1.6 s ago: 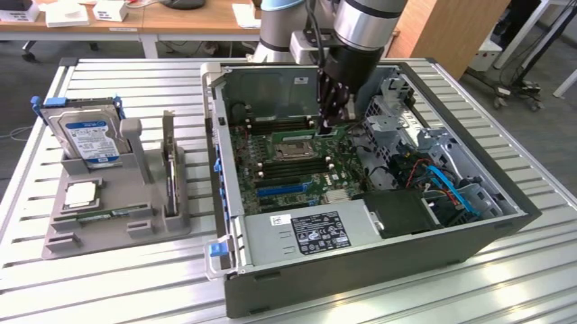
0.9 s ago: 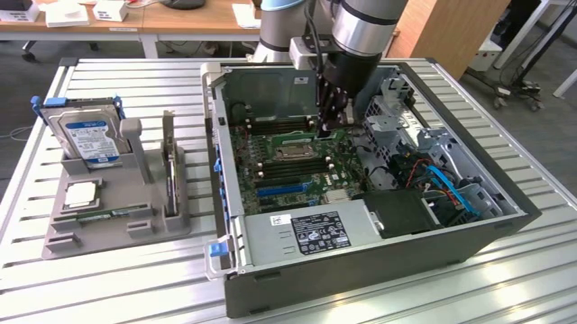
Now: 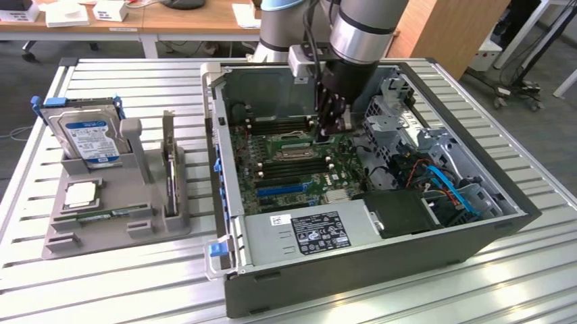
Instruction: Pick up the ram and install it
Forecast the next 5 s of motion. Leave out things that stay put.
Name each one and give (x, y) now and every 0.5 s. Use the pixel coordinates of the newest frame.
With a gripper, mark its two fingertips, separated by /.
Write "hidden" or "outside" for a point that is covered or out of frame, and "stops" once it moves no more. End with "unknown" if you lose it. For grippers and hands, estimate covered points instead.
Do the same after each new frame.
green RAM stick: (303, 143) (303, 145) (303, 147) (302, 148) (302, 149) (301, 150) (301, 150) (301, 152) (301, 153) stops
gripper: (320, 139)/(320, 139) (319, 141)/(319, 142) (318, 143)/(319, 144) (318, 144)/(319, 144) (318, 146)/(318, 146) (317, 147)/(318, 147) (318, 147)/(318, 148) (318, 148)/(318, 148) (317, 150)/(317, 150) stops

